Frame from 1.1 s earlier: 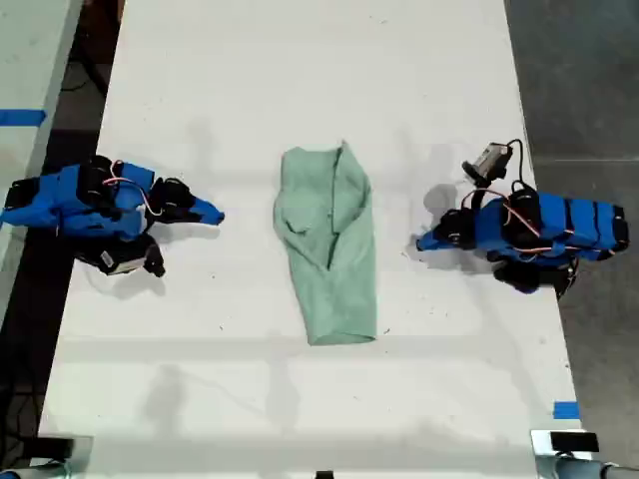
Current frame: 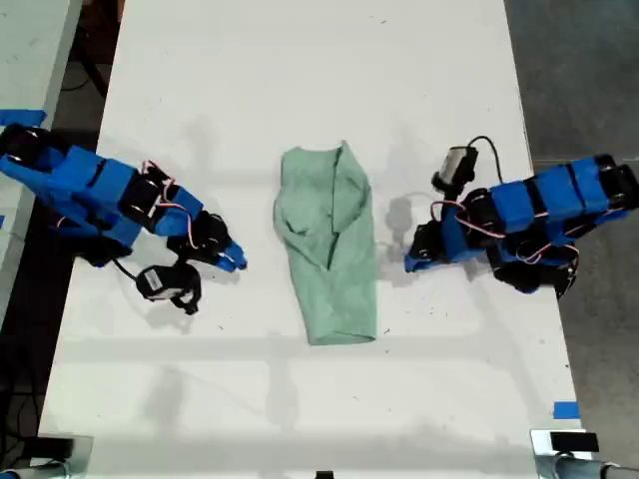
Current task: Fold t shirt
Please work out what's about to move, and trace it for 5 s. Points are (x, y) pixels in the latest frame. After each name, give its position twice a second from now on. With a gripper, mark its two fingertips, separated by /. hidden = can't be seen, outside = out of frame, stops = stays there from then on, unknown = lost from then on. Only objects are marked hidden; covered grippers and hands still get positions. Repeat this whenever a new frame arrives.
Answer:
green t-shirt: (327, 241) (327, 241) (327, 241) (316, 268) (312, 246) stops
robot's left gripper: (240, 267)/(242, 267) (306, 330)/(326, 333) (315, 336)/(316, 336) (302, 362)/(303, 363) (297, 235)/(300, 234) (230, 143)/(230, 143) (207, 252)/(208, 252) (212, 255)/(214, 255) stops
robot's right gripper: (409, 261)/(411, 262) (381, 306)/(410, 308) (371, 317)/(396, 317) (345, 344)/(347, 343) (315, 224)/(321, 225) (402, 158)/(410, 165) (424, 252)/(425, 252) (430, 253)/(431, 253) stops

